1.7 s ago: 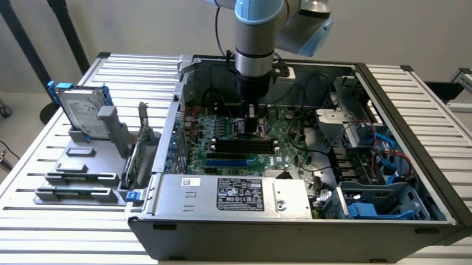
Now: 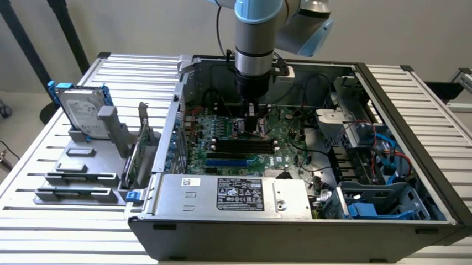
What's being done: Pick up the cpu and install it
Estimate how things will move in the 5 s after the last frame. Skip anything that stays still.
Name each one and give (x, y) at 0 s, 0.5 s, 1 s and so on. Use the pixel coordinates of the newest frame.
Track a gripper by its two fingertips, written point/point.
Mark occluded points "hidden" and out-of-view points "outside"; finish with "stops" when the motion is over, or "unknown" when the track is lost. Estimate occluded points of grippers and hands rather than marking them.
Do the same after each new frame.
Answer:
gripper: (249, 136)/(248, 120) (249, 136)/(248, 120) (249, 136)/(248, 120) (249, 136)/(248, 120) (249, 136)/(248, 120) (249, 136)/(248, 120) (249, 135)/(248, 119) (249, 134)/(248, 118) (247, 130)/(246, 119) (240, 128)/(240, 121) (233, 124)/(233, 123)

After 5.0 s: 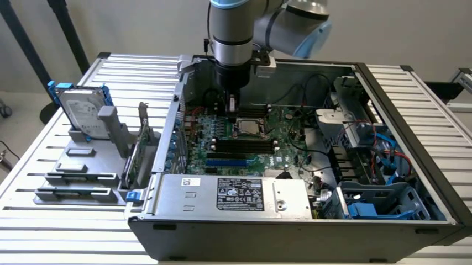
gripper: (233, 124)/(233, 123) (232, 123)/(232, 123) (232, 123)/(232, 123) (232, 123)/(232, 123) (232, 123)/(232, 123) (232, 123)/(232, 123) (234, 121)/(234, 121) (239, 118)/(239, 118) (245, 115)/(245, 115) (255, 113)/(255, 112) (265, 111)/(265, 111)

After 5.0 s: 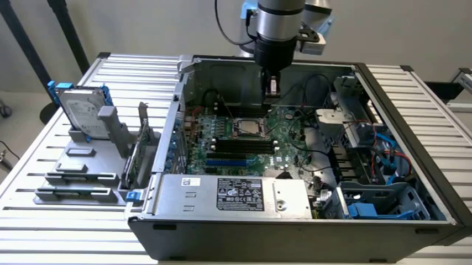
metal CPU socket retention frame: (272, 120) (272, 120) (272, 120) (272, 120) (272, 120) (272, 120) (272, 120) (271, 120) (268, 119) (264, 118) (257, 121)
gripper: (265, 111)/(265, 111) (275, 110)/(275, 110) (284, 110)/(284, 109) (289, 111)/(288, 111) (290, 113)/(290, 113) (289, 114)/(289, 114) (288, 115)/(288, 115) (286, 114)/(286, 114) (281, 114)/(281, 113) (275, 112)/(275, 112) (267, 111)/(267, 111)

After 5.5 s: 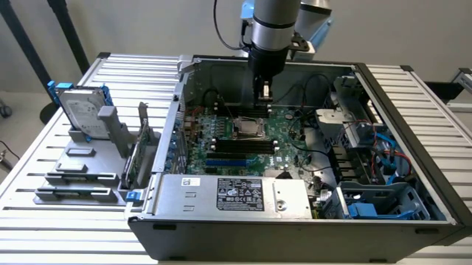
gripper: (257, 111)/(257, 111) (248, 112)/(248, 112) (241, 113)/(241, 112) (237, 114)/(237, 114) (232, 114)/(232, 114) (237, 115)/(237, 115) (241, 118)/(241, 118) (239, 119)/(239, 119) (239, 122)/(239, 122) stops

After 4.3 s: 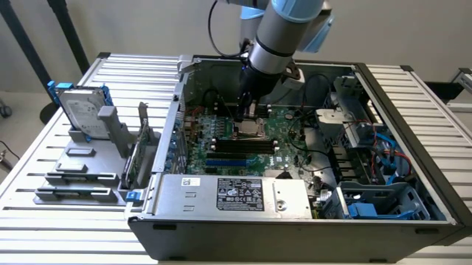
gripper: (238, 123)/(238, 123) (237, 124)/(237, 124) (236, 125)/(236, 125) (236, 126)/(236, 125) (236, 127)/(236, 127) (235, 128)/(235, 128) (235, 128)/(235, 128) (233, 126)/(233, 126) (230, 125)/(230, 125) (227, 123)/(227, 123) (225, 122)/(225, 122)

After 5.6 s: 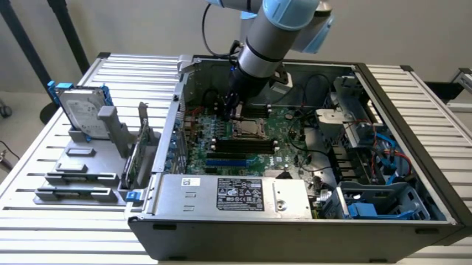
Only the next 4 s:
gripper: (225, 122)/(225, 122) (225, 122)/(225, 122) (224, 122)/(224, 121) (219, 120)/(219, 120) (216, 117)/(216, 117) (217, 116)/(217, 116) (218, 115)/(218, 115) stops

